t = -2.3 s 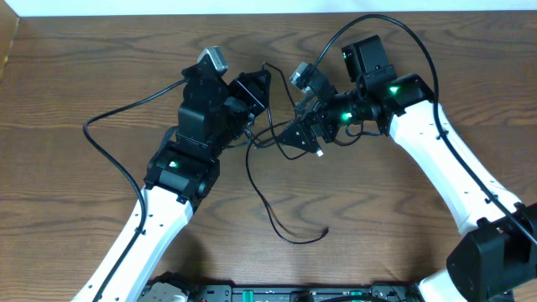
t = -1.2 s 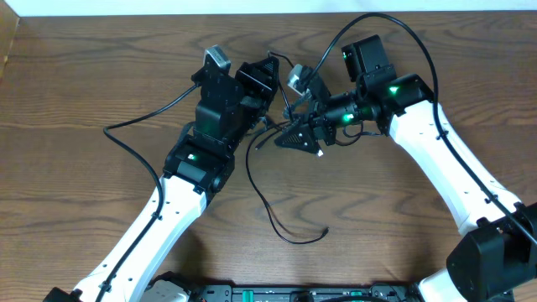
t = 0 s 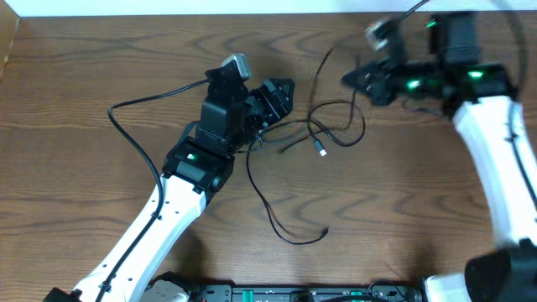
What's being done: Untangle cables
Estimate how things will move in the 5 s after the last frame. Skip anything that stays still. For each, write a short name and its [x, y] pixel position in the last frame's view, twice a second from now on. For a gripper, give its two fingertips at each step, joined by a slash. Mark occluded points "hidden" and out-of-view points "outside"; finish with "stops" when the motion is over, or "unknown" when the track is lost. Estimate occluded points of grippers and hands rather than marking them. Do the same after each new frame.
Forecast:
short black cable: [323, 99] [428, 80] [488, 131] [527, 134] [532, 138] hidden hidden hidden hidden hidden hidden
robot's left gripper: [271, 93]/[292, 82] [266, 105]/[290, 98] [262, 111]/[289, 114] [262, 110]/[289, 115] [262, 111]/[289, 116] [262, 110]/[289, 115] [262, 110]/[289, 115] [255, 109]/[289, 118] [243, 119]/[281, 128] [242, 122]/[280, 130] [245, 125]/[286, 130]
robot's right gripper: [344, 79]/[344, 79] [432, 29]/[432, 29] outside outside outside outside outside [522, 94]/outside [438, 90]/[474, 101] [429, 107]/[467, 115] [400, 117]/[434, 122]

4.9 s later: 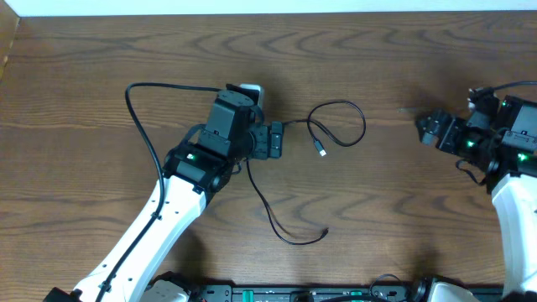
long black USB cable: [302, 161] [302, 161] [302, 161] [302, 161] [302, 161] [302, 161] [301, 162] [300, 161] [338, 145] [409, 137] [421, 115]
robot's left gripper: [244, 124]/[284, 130] [244, 130]/[285, 134] [229, 132]/[271, 134] [223, 135]/[264, 130] [222, 138]/[263, 133] [221, 138]/[263, 133] [220, 136]/[262, 131] [219, 137]/[261, 132] [220, 141]/[263, 136] [228, 144]/[270, 139] [232, 145]/[273, 141]
robot's right gripper: [414, 117]/[449, 129] [343, 142]/[371, 127] [330, 147]/[356, 132] [322, 147]/[346, 130] [306, 144]/[328, 125] [298, 139]/[317, 122] [308, 132]/[308, 132] [316, 113]/[316, 113] [366, 85]/[366, 85] [433, 76]/[433, 76] [441, 60]/[441, 60]

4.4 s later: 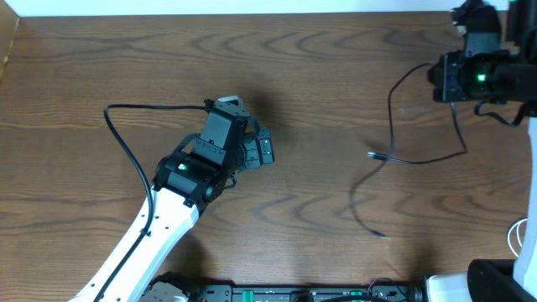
long black USB cable: [406, 141] [418, 119] [430, 97] [487, 70] [525, 71] [523, 97] [522, 114] [523, 116] [524, 117] [520, 102] [516, 99]
robot's left gripper: [227, 144]/[269, 139] [232, 145]/[273, 141] [233, 142]/[274, 137] [239, 130]/[280, 126] [256, 119]/[296, 122] [259, 120]/[299, 125] stops
robot's right gripper: [429, 76]/[429, 76] [438, 64]/[438, 64] [469, 19]/[469, 19] outside outside outside outside outside outside outside outside

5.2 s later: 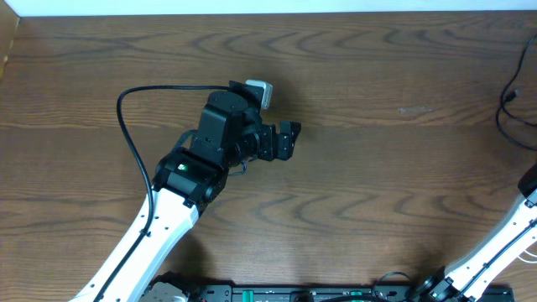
robot's left gripper: [260, 118]/[300, 127] [260, 121]/[299, 130] [245, 116]/[286, 126] [183, 116]/[227, 116] [176, 128]/[222, 131] [165, 143]/[214, 146] [155, 155]/[206, 161] [149, 160]/[200, 164] [142, 155]/[194, 158] [153, 152]/[203, 160] [154, 157]/[204, 165]
robot's right gripper: outside outside outside outside outside [515, 154]/outside [457, 165]/[516, 175] [443, 161]/[500, 163] [403, 149]/[451, 146] [416, 145]/[470, 147] [416, 154]/[470, 156]

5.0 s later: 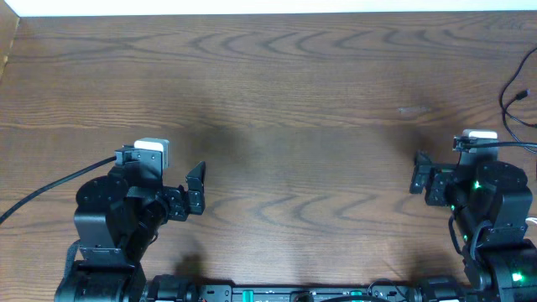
robot's left gripper: [154, 157]/[204, 165] [155, 158]/[204, 166] [155, 159]/[204, 166] [151, 163]/[202, 171] [142, 189]/[197, 199] [148, 204]/[200, 215] [146, 197]/[199, 207] [153, 169]/[204, 180] [168, 165]/[214, 174] [173, 166]/[216, 174] [174, 166]/[217, 175]
robot's right gripper: [416, 154]/[470, 156] [415, 165]/[467, 167] stops

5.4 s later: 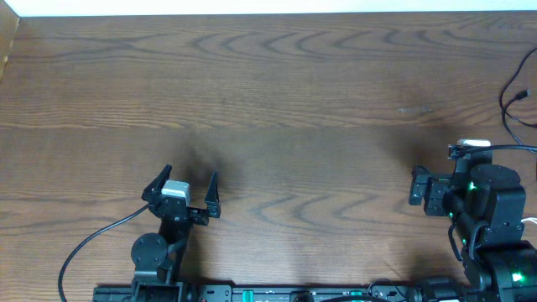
robot's right gripper: [415, 167]/[467, 169] [415, 167]/[467, 169] [415, 167]/[467, 169] [415, 168]/[468, 171] [424, 145]/[479, 149] [405, 160]/[454, 158] [414, 161]/[464, 161] [402, 169]/[448, 168] stops

